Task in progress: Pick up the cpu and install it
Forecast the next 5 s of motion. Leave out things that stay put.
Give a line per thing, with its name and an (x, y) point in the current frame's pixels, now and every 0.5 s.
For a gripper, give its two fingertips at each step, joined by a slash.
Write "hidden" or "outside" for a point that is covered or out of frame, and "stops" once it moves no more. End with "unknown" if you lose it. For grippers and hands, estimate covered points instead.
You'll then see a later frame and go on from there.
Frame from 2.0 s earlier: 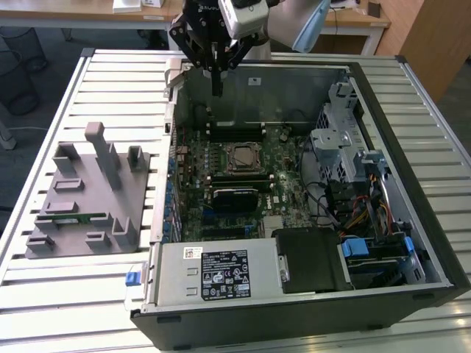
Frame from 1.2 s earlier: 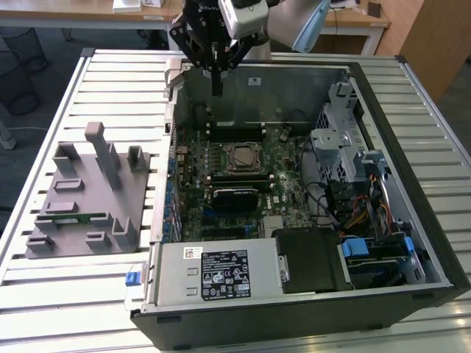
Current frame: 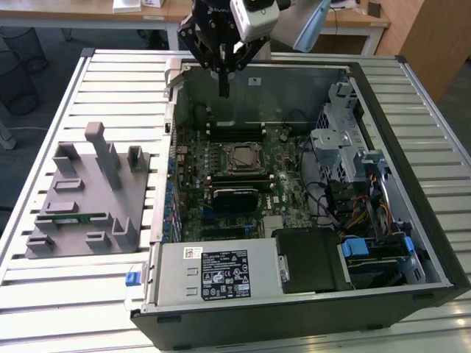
black robot gripper: (222, 96)/(227, 96) (223, 101)/(228, 101) (228, 105)/(233, 105) (231, 109)/(236, 109) (234, 113)/(238, 113) (237, 115)/(242, 115) (240, 117)/(245, 117) (244, 121)/(248, 121) (245, 124)/(249, 124) (245, 127)/(250, 127) (246, 131)/(250, 131)

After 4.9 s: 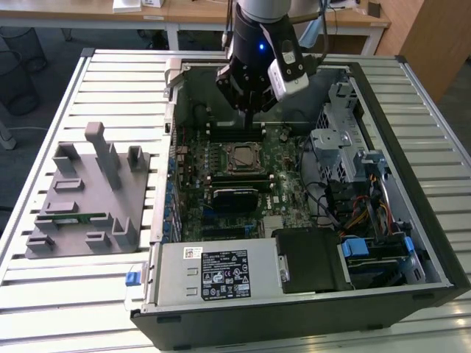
black robot gripper: (246, 130)/(250, 130) (246, 135)/(251, 135) (247, 139)/(251, 139) (248, 141)/(252, 141) (248, 145)/(252, 145) (247, 149)/(251, 149) (247, 152)/(251, 152) (245, 155)/(250, 155) (244, 159)/(248, 159) (243, 161)/(247, 161) (241, 162)/(245, 162)

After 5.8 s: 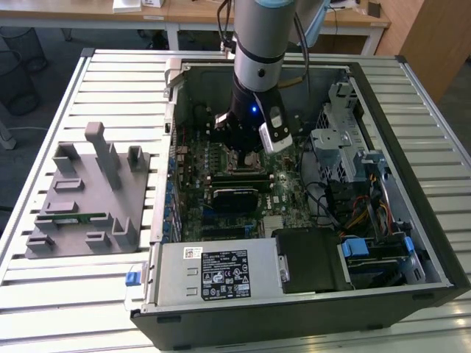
black robot gripper: (238, 164)/(243, 164) (238, 164)/(243, 164) (238, 165)/(242, 165) (235, 167)/(240, 167) (233, 168)/(237, 168) (232, 171)/(236, 171) (231, 172)/(236, 172) (231, 173)/(235, 173) stops

